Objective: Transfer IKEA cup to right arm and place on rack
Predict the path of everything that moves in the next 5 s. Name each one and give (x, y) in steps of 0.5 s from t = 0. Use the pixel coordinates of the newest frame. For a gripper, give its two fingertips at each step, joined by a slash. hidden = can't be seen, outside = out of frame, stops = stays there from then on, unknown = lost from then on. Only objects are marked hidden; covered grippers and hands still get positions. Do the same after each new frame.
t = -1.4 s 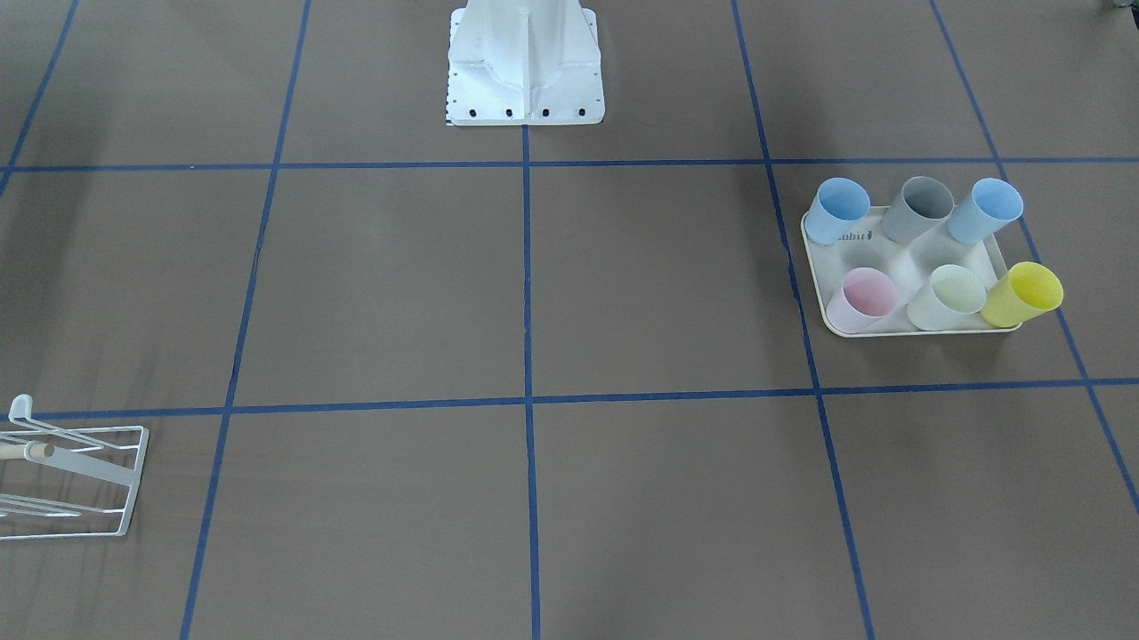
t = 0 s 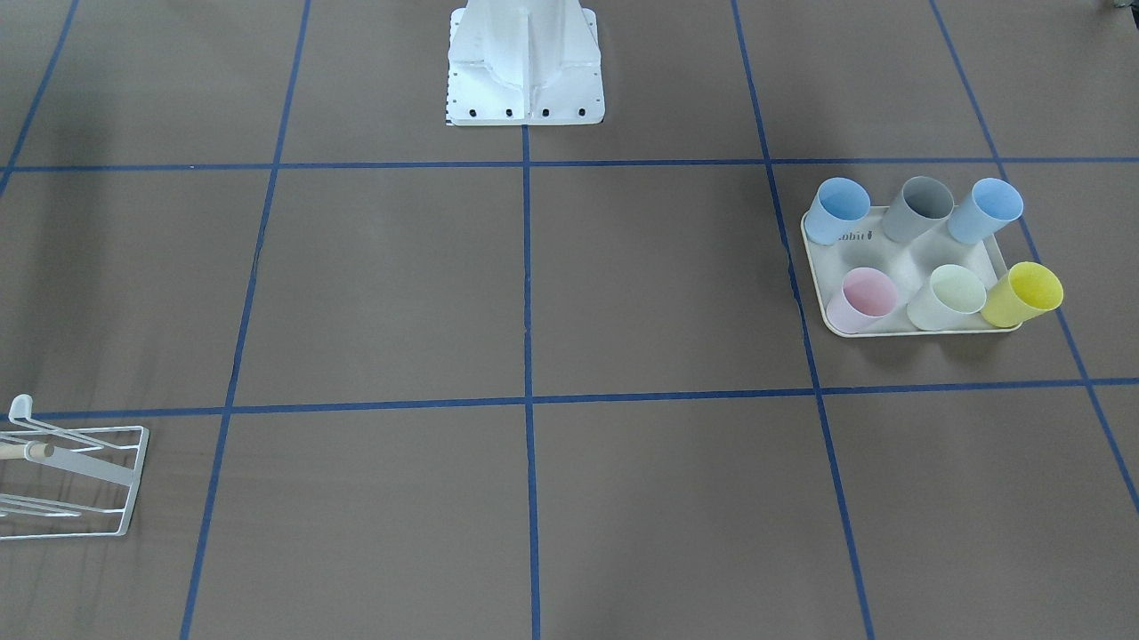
yellow cup: (1022, 295) (1022, 295) (1022, 295) (1022, 295) (1022, 295) (1022, 295) (1025, 294) (1042, 287) (1059, 281) (1069, 261) (995, 209)
robot's left gripper: outside outside outside outside/(1120, 243) (1133, 311)/(1061, 285) (1103, 316)/(1037, 290) (1086, 316)/(1042, 298) (1058, 306)/(1057, 306) (1073, 293)/(1071, 292) (1127, 268)/(1124, 267) (1069, 210)/(1067, 209)
robot's right gripper: outside outside outside (85, 211)/(6, 244) (195, 202)/(127, 237) (203, 200)/(136, 236) (204, 200)/(137, 236) (206, 200)/(139, 236) (224, 200)/(158, 240) (307, 193)/(250, 246) (420, 185)/(371, 243)

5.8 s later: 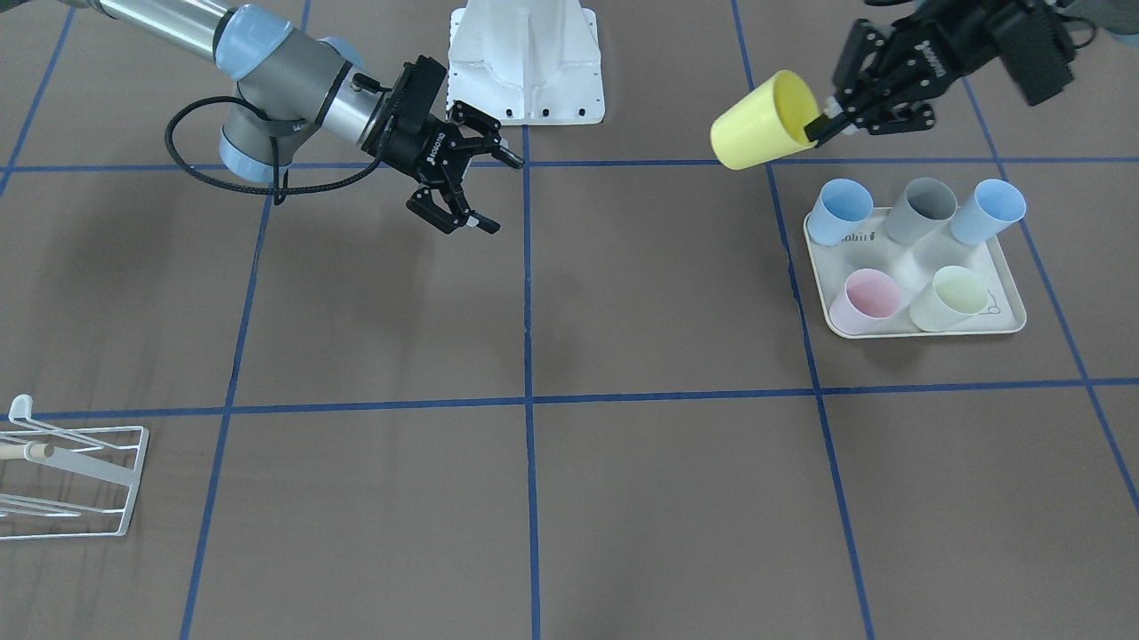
yellow cup: (765, 121) (689, 120) (613, 120) (546, 121) (545, 134) (543, 147) (543, 146) (533, 159) (505, 199) (478, 240) (352, 331)
robot's left gripper: (781, 138)/(779, 136) (625, 126)/(624, 124) (593, 131)/(592, 130) (585, 144)/(584, 143) (583, 160)/(581, 159) (583, 165)/(582, 163) (582, 165)/(581, 163) (585, 158)/(574, 147) (643, 170)/(597, 122) (801, 191)/(741, 155) (994, 193)/(919, 163)
robot's right gripper: (522, 167)/(500, 225) (532, 157)/(512, 216) (537, 149)/(518, 208) (539, 141)/(521, 200) (540, 136)/(522, 196) (540, 135)/(523, 195) (542, 132)/(527, 186) (541, 137)/(529, 181) (529, 149)/(516, 192) (474, 234)/(451, 274) (333, 344)/(296, 381)

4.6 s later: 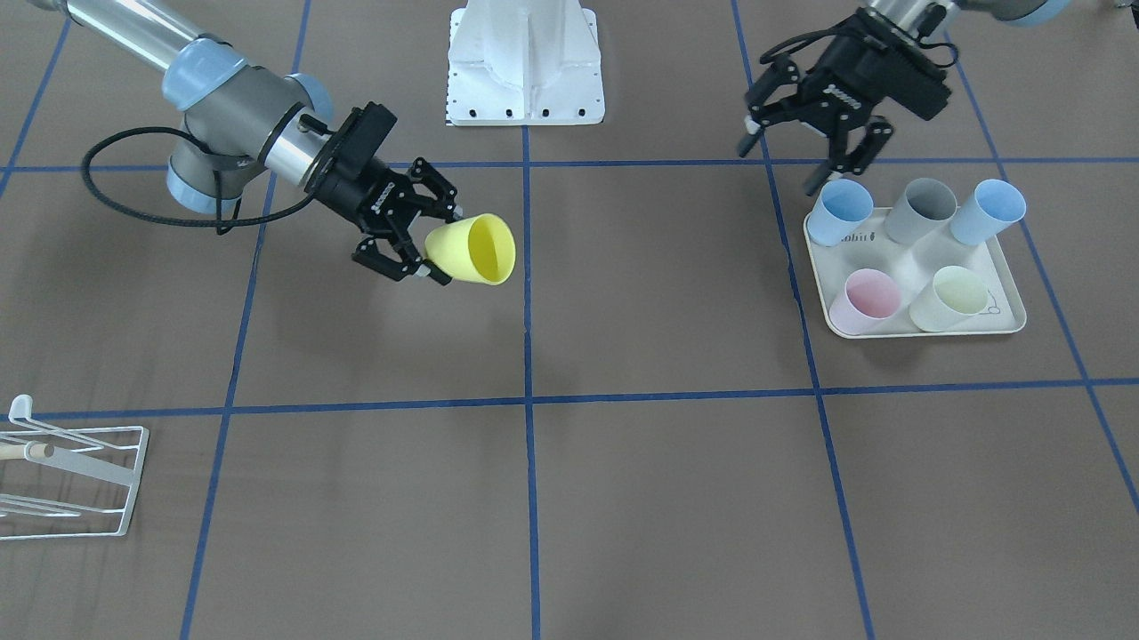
yellow cup: (472, 249) (317, 355) hidden hidden hidden hidden hidden hidden hidden hidden hidden
robot's left gripper: (845, 192)/(782, 158) (1037, 194)/(959, 164) (1132, 195)/(1050, 164) stops
robot's right gripper: (452, 259)/(427, 298) (282, 359)/(241, 395) outside outside outside outside outside outside outside outside outside

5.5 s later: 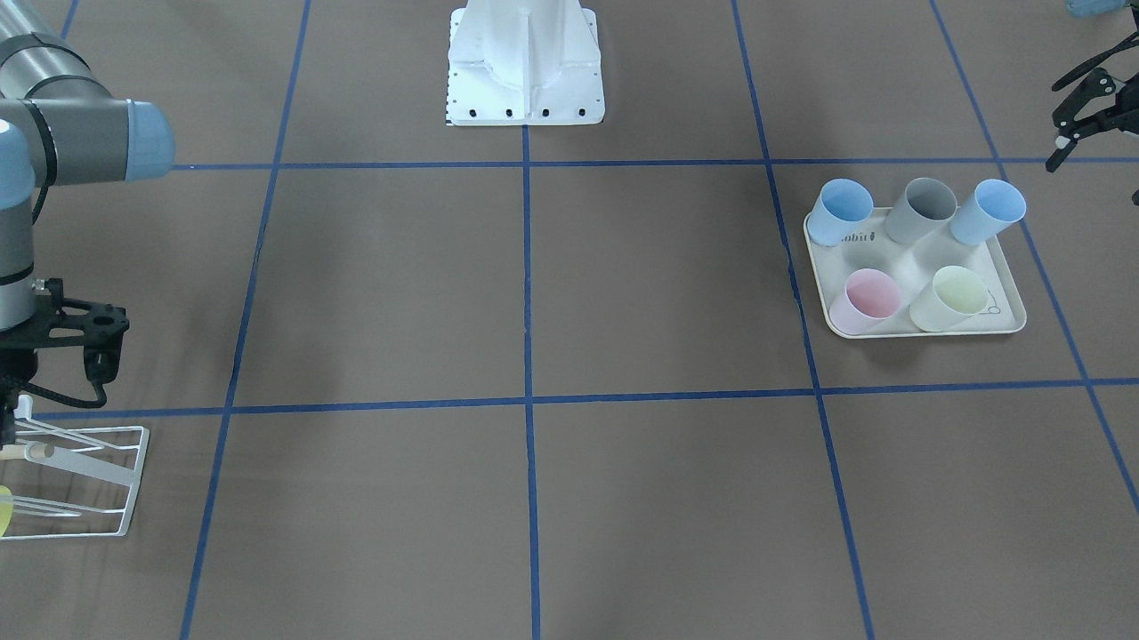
pale whitish cup: (947, 299) (947, 299) (947, 299) (947, 299) (947, 299) (944, 301) (943, 300) (949, 289) (973, 237) (863, 186) (741, 134)
robot's left gripper: outside/(1058, 177) outside/(1067, 217) (1074, 275)/(1006, 257) (1038, 308)/(976, 293) (1011, 315)/(971, 304) (994, 311)/(968, 304) (981, 307)/(975, 305) (988, 294)/(987, 294) (1026, 243)/(1024, 243) (944, 169)/(943, 168) (792, 144)/(791, 143)
robot's right gripper: (51, 422)/(19, 485) (248, 318)/(188, 372) (410, 226)/(350, 275) (446, 204)/(391, 253) (447, 204)/(394, 253) (447, 205)/(393, 254) (447, 205)/(394, 255) (453, 202)/(402, 251) (472, 189)/(426, 238) (530, 176)/(493, 225) (560, 177)/(532, 230)

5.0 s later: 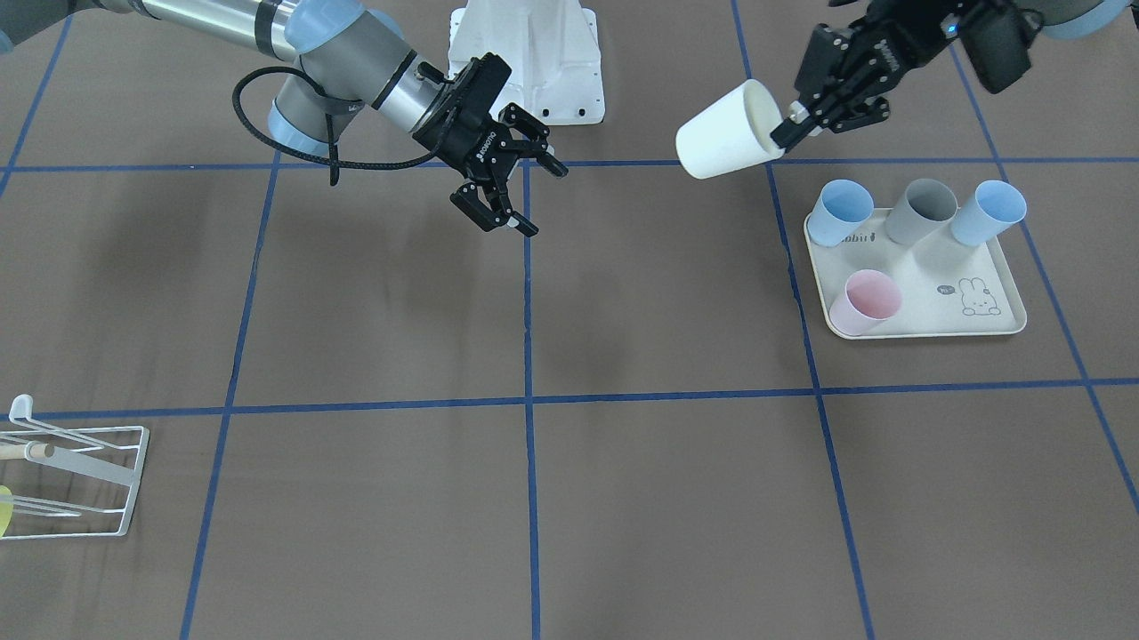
pale whitish cup: (730, 130) (660, 128) (590, 126) (583, 132) (577, 138) (571, 144) (571, 145) (567, 154) (561, 167) (517, 202) (402, 276)
robot's left gripper: (777, 144)/(776, 143) (677, 145)/(676, 144) (634, 143)/(633, 142) (620, 143)/(619, 142) (614, 154)/(613, 153) (613, 158)/(612, 157) (613, 158)/(612, 157) (618, 158)/(608, 150) (673, 180)/(628, 140) (812, 187)/(753, 153) (990, 181)/(918, 149)
robot's right gripper: (561, 176)/(534, 230) (571, 162)/(546, 217) (573, 144)/(550, 200) (575, 139)/(552, 196) (575, 138)/(553, 194) (576, 136)/(554, 192) (576, 137)/(556, 190) (577, 143)/(561, 185) (577, 142)/(561, 184) (547, 201)/(525, 241) (465, 276)/(438, 311)

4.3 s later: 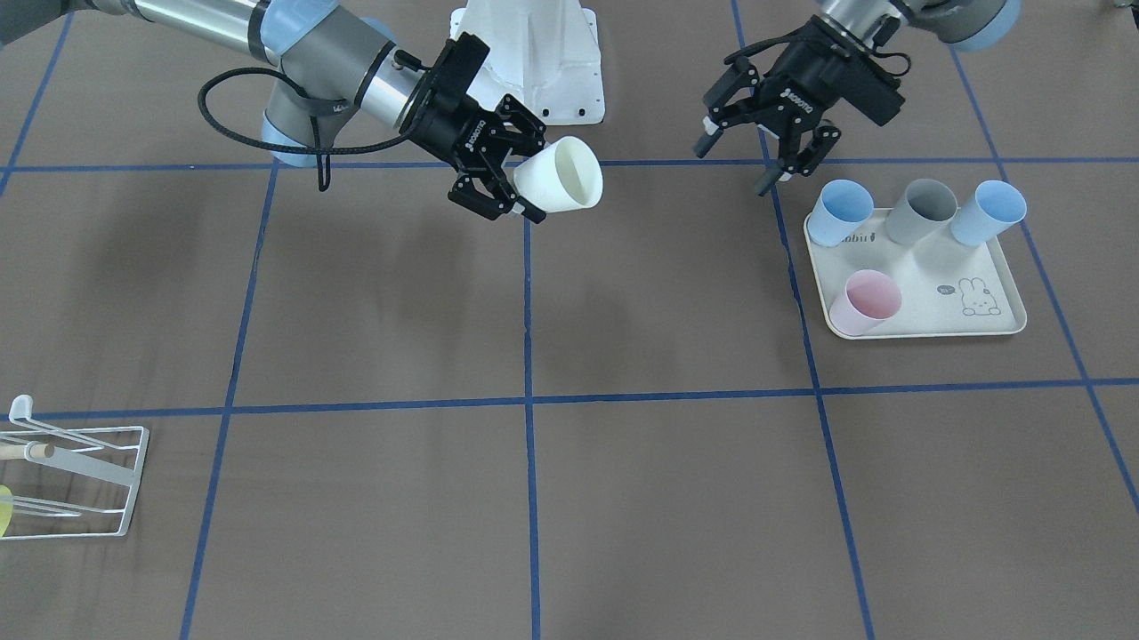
pale whitish cup: (557, 176) (442, 250) (327, 324) hidden hidden hidden hidden hidden (2, 498) (12, 500) (22, 503)
robot's left gripper: (754, 191)/(700, 155) (930, 181)/(863, 149) (1061, 184)/(984, 152) (1072, 184)/(995, 153) stops
robot's right gripper: (563, 172)/(543, 213) (502, 253)/(476, 289) (363, 314)/(331, 349) (107, 383)/(75, 422) outside outside outside outside outside outside outside

